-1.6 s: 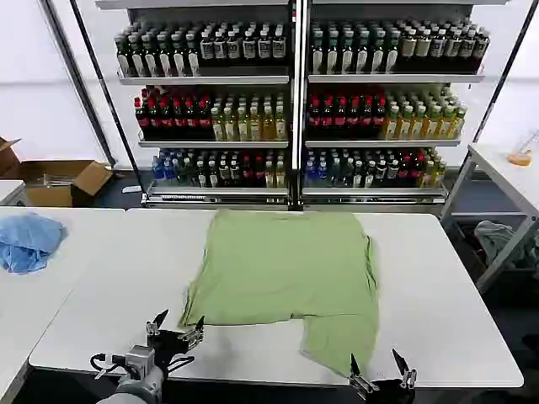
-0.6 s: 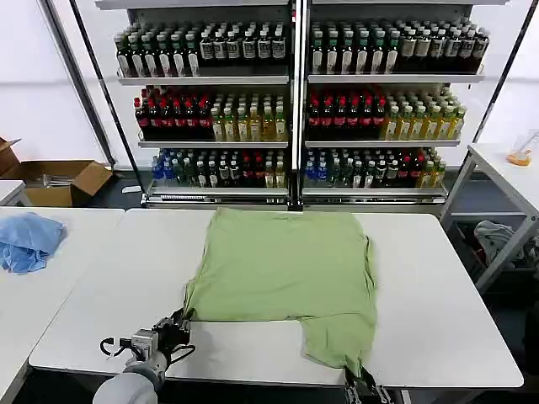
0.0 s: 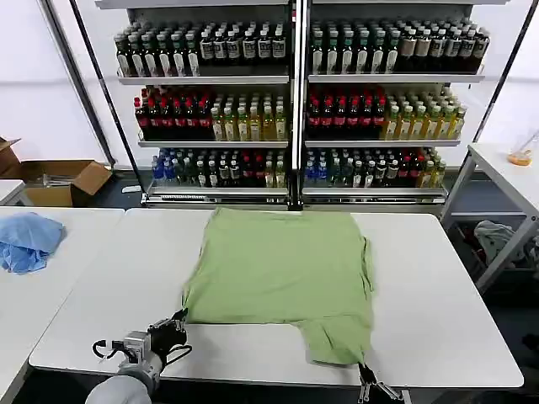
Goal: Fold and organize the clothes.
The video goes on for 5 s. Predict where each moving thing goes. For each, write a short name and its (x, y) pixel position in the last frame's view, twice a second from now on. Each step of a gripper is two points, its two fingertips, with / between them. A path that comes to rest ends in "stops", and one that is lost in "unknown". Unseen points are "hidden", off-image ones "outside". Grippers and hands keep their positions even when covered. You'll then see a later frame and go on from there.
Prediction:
light green polo shirt: (286, 277) (286, 276) (286, 276) (286, 276) (286, 276) (286, 276) (285, 274) (282, 265) (282, 260) stops
robot's left gripper: (187, 307)/(188, 307) (182, 294)/(183, 294) (187, 284)/(188, 284) (188, 287)/(189, 287) (188, 287)/(189, 287) (191, 289)/(192, 289) (187, 287)/(188, 287) (188, 280)/(189, 280) (192, 271)/(193, 271) (185, 263)/(210, 266) (180, 267)/(207, 270)
robot's right gripper: (365, 353)/(365, 353) (380, 321)/(380, 321) (351, 320)/(385, 313) (339, 357)/(372, 351) (344, 359)/(347, 359) (347, 357)/(347, 357) (365, 328)/(365, 328) (366, 289)/(366, 289) (356, 261)/(356, 261) (339, 264)/(366, 256) (345, 276)/(373, 268)

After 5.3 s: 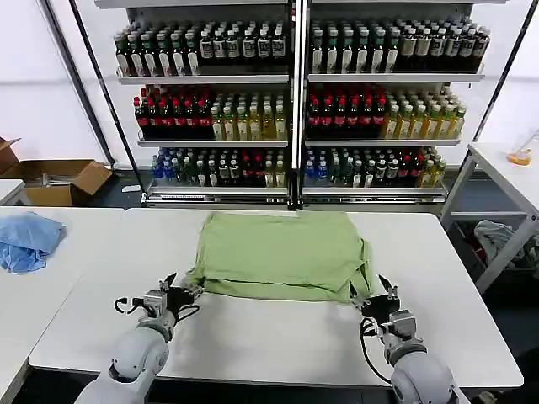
light green polo shirt: (282, 258) (281, 257) (280, 258) (282, 264) (285, 282) (286, 296) (286, 303) (286, 309) stops
robot's left gripper: (180, 272)/(206, 275) (194, 277)/(194, 277) (195, 282)/(195, 282) (198, 289)/(199, 289) (196, 312)/(196, 312) (181, 331)/(197, 333) (160, 327)/(194, 331) (164, 302)/(196, 305) (187, 270)/(215, 272) (199, 246)/(224, 249) (194, 248)/(219, 250)
robot's right gripper: (350, 285)/(378, 279) (358, 289)/(358, 289) (357, 290)/(357, 290) (362, 300)/(362, 300) (374, 325)/(374, 325) (369, 350)/(385, 345) (366, 332)/(400, 321) (359, 289)/(390, 282) (346, 256)/(373, 251) (328, 234)/(352, 230) (322, 235)/(345, 232)

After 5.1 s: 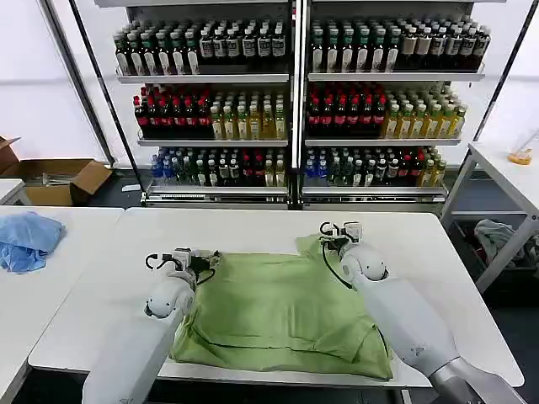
light green polo shirt: (285, 309) (285, 307) (284, 307) (283, 305) (285, 305) (286, 312) (284, 324) (283, 325) (283, 325) (274, 324) (252, 320)
robot's left gripper: (198, 247)/(216, 249) (208, 250)/(209, 250) (207, 252)/(208, 252) (200, 243)/(201, 243) (197, 245)/(198, 245) (197, 263)/(198, 263) (194, 284)/(201, 285) (178, 284)/(207, 288) (175, 296)/(206, 296) (193, 308)/(196, 308) (197, 315)/(198, 315)
robot's right gripper: (322, 237)/(345, 234) (332, 242)/(332, 242) (330, 242)/(330, 242) (334, 229)/(334, 229) (348, 228)/(348, 228) (358, 254)/(358, 254) (350, 285)/(367, 282) (344, 294)/(373, 288) (353, 297)/(383, 291) (359, 301)/(389, 295) (361, 298)/(392, 293)

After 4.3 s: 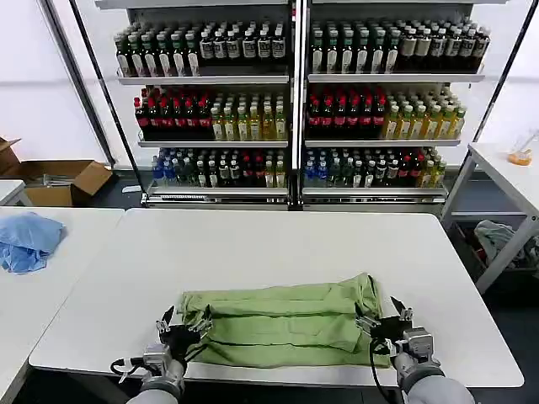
light green polo shirt: (283, 325) (261, 322) (239, 318) (221, 315) (227, 311) (247, 312) (253, 313) stops
robot's left gripper: (178, 305)/(209, 303) (198, 315)/(199, 315) (181, 308)/(182, 308) (128, 278)/(129, 277) (170, 257)/(171, 256) (239, 262)/(239, 261) (263, 280)/(288, 278) (262, 283)/(287, 280) (198, 287)/(224, 281) (206, 301)/(231, 295) (216, 302)/(230, 298)
robot's right gripper: (357, 301)/(387, 295) (361, 300)/(392, 294) (361, 296)/(391, 290) (360, 294)/(390, 288) stops

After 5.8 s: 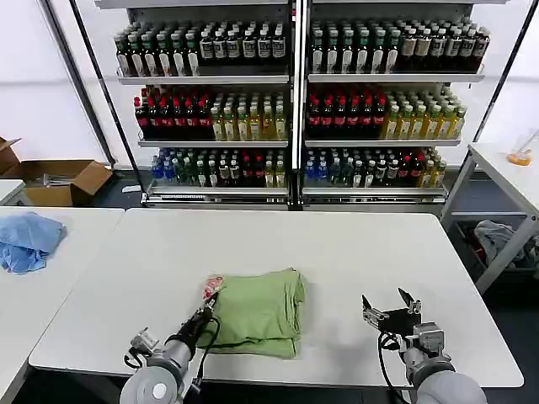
light green polo shirt: (252, 313) (211, 300) (135, 269) (174, 286) (221, 290) (243, 290) (245, 290) (245, 290) (260, 286) (279, 281) (298, 277)
robot's left gripper: (217, 293)/(217, 293) (178, 270)/(178, 269) (136, 235)/(137, 235) (215, 265)/(216, 265) (256, 272)/(283, 279) (277, 266)/(305, 269) (211, 262)/(240, 260) (165, 270)/(196, 266) (147, 271)/(179, 265) (138, 269)/(171, 264) (137, 267)/(171, 263)
robot's right gripper: (363, 292)/(393, 286) (360, 288)/(391, 282) (358, 287)/(389, 281) (364, 286)/(395, 280) (362, 283)/(393, 277) (349, 272)/(379, 267) (313, 275)/(340, 274) (283, 284)/(293, 285) (286, 284)/(286, 284) (323, 269)/(323, 269) (343, 256)/(370, 251)

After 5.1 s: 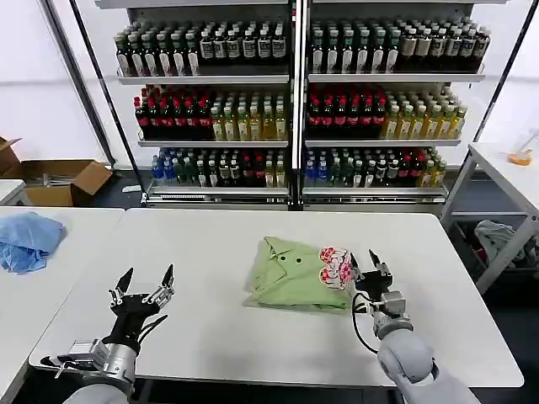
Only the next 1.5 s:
robot's right gripper: (346, 253)/(374, 248) (349, 250)/(382, 245) (355, 260)/(390, 256) (360, 263)/(396, 261)

